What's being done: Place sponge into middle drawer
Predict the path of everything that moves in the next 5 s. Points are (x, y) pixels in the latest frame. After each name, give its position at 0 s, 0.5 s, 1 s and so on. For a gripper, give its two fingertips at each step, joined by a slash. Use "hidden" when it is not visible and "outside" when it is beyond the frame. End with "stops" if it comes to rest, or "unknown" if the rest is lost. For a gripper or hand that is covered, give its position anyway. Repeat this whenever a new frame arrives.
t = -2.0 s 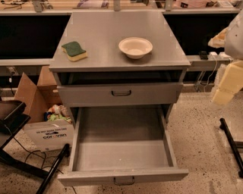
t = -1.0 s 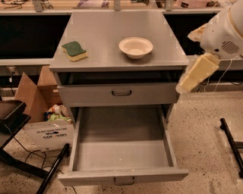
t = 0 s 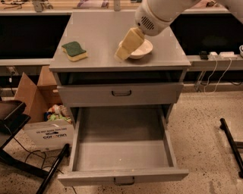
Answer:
green and yellow sponge: (74, 51) (74, 51) (74, 51) (74, 51) (74, 51) (73, 49) (71, 46) stops
robot gripper: (117, 59)/(139, 21) (110, 58)/(133, 22) (94, 58)/(121, 27) (81, 58)/(112, 33) (76, 59)/(106, 39) (74, 59)/(97, 44) (75, 56)/(87, 49) (76, 55)/(85, 50) (66, 58)/(92, 43) (62, 54)/(93, 35) (60, 52)/(92, 34)

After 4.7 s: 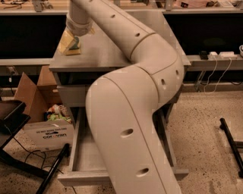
green and yellow sponge: (71, 46) (71, 46) (71, 46) (73, 45) (75, 43) (77, 41) (80, 36) (97, 20) hidden hidden (104, 13)
robot gripper: (61, 53)/(93, 33) (60, 52)/(91, 34) (60, 52)/(90, 36) (63, 53)/(87, 42) (68, 53)/(84, 46) (71, 51)/(85, 44) (76, 45)/(90, 38) (91, 31)/(106, 23) outside outside (92, 37)/(112, 21)

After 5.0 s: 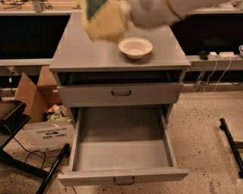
green and yellow sponge: (104, 13) (126, 71) (148, 128) (150, 130) (150, 133) (146, 138) (144, 141) (145, 142) (146, 149) (145, 156) (144, 157)
robot gripper: (92, 37)/(112, 21) (116, 87)/(133, 76) (140, 136)/(154, 131) (143, 138)/(157, 133) (142, 140)/(156, 137) (138, 145)/(152, 142) (136, 147)/(150, 144) (137, 147)/(151, 144) (133, 147)/(155, 143) (129, 147)/(157, 139) (127, 144)/(153, 130)

